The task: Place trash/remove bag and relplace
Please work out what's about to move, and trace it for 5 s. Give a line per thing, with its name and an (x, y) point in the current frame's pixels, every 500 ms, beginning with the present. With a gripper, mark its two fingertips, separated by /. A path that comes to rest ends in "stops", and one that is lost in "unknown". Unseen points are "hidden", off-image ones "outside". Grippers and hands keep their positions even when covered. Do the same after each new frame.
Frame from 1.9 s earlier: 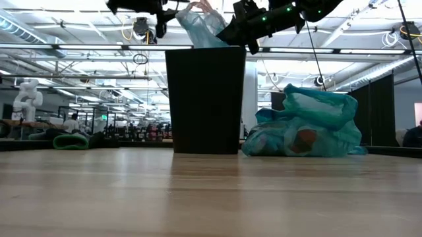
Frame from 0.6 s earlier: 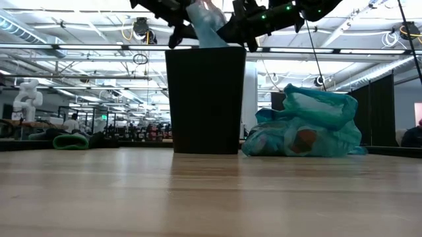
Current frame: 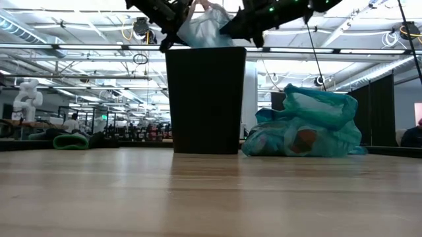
empty pale blue bin liner: (206, 52) (201, 51) (205, 51) (207, 54) (210, 58) (215, 63) (212, 65) (212, 65) (212, 65) (210, 69) (204, 71)
robot's left gripper: (200, 46)/(200, 46) (188, 39)/(188, 39) (200, 42)/(200, 42) (200, 45)/(200, 45) (196, 45)/(196, 45) (160, 41)/(160, 41) (157, 37)/(157, 37) outside (205, 11)/(205, 11) (185, 48)/(185, 48) (171, 59)/(171, 59)
robot's right gripper: (218, 31)/(221, 36) (240, 28)/(240, 29) (226, 6)/(226, 6) (207, 15)/(207, 15) (216, 54)/(216, 54) (251, 54)/(251, 54) (245, 43)/(245, 43) (240, 44)/(240, 44) (235, 42)/(235, 42) (245, 53)/(245, 53) (247, 68)/(247, 68)

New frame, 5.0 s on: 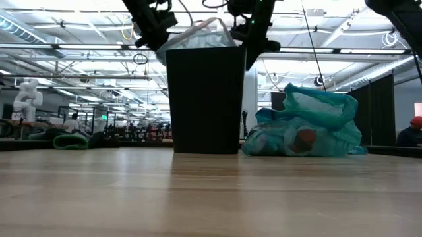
empty pale blue bin liner: (204, 71) (202, 70) (203, 74) (205, 78) (206, 81) (207, 84) (207, 84) (208, 83) (207, 82) (207, 81) (206, 79)
robot's left gripper: (171, 59)/(171, 59) (169, 61)/(169, 61) (180, 52)/(180, 52) (159, 73)/(159, 73) (160, 78)/(160, 78) (156, 92)/(156, 92) (152, 73)/(152, 73) (157, 66)/(157, 66) (172, 57)/(172, 57) (184, 58)/(184, 58) (170, 51)/(170, 51)
robot's right gripper: (247, 68)/(247, 68) (240, 43)/(240, 43) (221, 53)/(221, 53) (252, 71)/(252, 71) (256, 72)/(256, 72) (265, 87)/(265, 87) (266, 67)/(266, 67) (250, 51)/(250, 51) (242, 52)/(242, 52) (229, 63)/(229, 63) (234, 51)/(234, 51)

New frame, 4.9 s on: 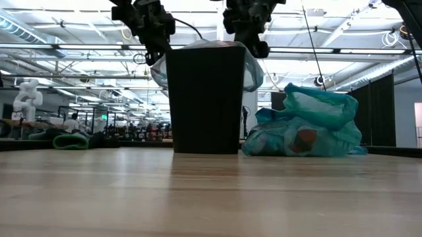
black trash bin: (206, 99) (206, 99) (206, 99) (206, 99) (206, 99) (206, 99) (206, 99) (206, 99) (207, 99) (211, 100) (215, 101)
empty pale blue bin liner: (206, 80) (205, 76) (209, 78) (209, 78) (209, 78) (210, 78) (210, 80) (210, 80) (211, 80) (215, 81) (219, 82)
robot's left gripper: (171, 52)/(171, 52) (170, 43)/(170, 43) (166, 40)/(166, 40) (172, 28)/(172, 28) (171, 27)/(171, 27) (153, 21)/(153, 21) (153, 23)/(153, 23) (163, 35)/(161, 32) (167, 42)/(162, 37) (176, 50)/(170, 50) (184, 51)/(182, 51)
robot's right gripper: (234, 53)/(234, 53) (229, 36)/(229, 36) (245, 42)/(245, 42) (241, 50)/(241, 50) (233, 48)/(233, 48) (233, 48)/(233, 48) (216, 44)/(216, 44) (215, 39)/(215, 39) (215, 39)/(215, 39) (214, 39)/(214, 39) (211, 36)/(211, 36)

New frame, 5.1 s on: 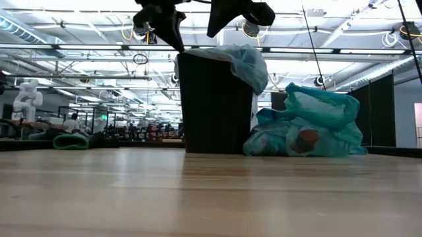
black trash bin: (216, 101) (216, 101) (216, 101) (216, 101) (214, 101) (212, 101) (210, 101) (204, 99) (197, 97) (194, 96) (192, 95)
empty pale blue bin liner: (220, 82) (220, 82) (220, 82) (220, 82) (218, 82) (215, 83) (212, 83) (204, 80) (196, 76) (192, 74) (190, 73)
robot's left gripper: (182, 52)/(181, 52) (168, 49)/(168, 49) (168, 41)/(168, 41) (169, 30)/(169, 30) (186, 33)/(182, 34) (190, 51)/(184, 53) (185, 56)/(185, 56) (177, 57)/(176, 57) (168, 42)/(168, 42) (161, 38)/(161, 38) (147, 44)/(147, 44)
robot's right gripper: (211, 36)/(211, 36) (211, 36)/(211, 36) (212, 10)/(212, 10) outside outside (334, 3)/(334, 3) (333, 2)/(333, 2) (331, 1)/(331, 1) outside outside outside

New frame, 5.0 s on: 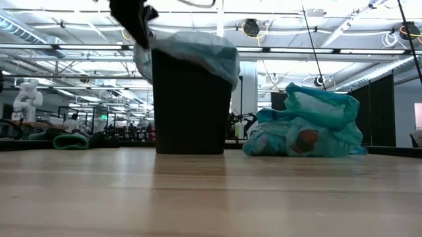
robot's left gripper: (147, 44)/(147, 44) (148, 75)/(148, 75) (155, 72)/(153, 71) (135, 71)/(129, 70) (151, 51)/(147, 48) outside (129, 62)/(127, 58) (121, 60)/(116, 54) (123, 72)/(118, 65) (118, 77)/(113, 71) (115, 77)/(110, 70)
robot's right gripper: outside outside outside outside outside (270, 3)/(270, 3) (245, 33)/(245, 33) (261, 72)/(261, 72) (294, 78)/(294, 78) (310, 61)/(310, 61) (325, 72)/(325, 72)

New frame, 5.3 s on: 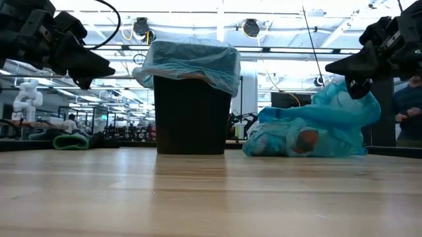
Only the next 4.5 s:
robot's left gripper: (114, 74)/(109, 67) (108, 87)/(102, 81) (111, 75)/(102, 69) (107, 91)/(97, 85) (117, 107)/(114, 105) stops

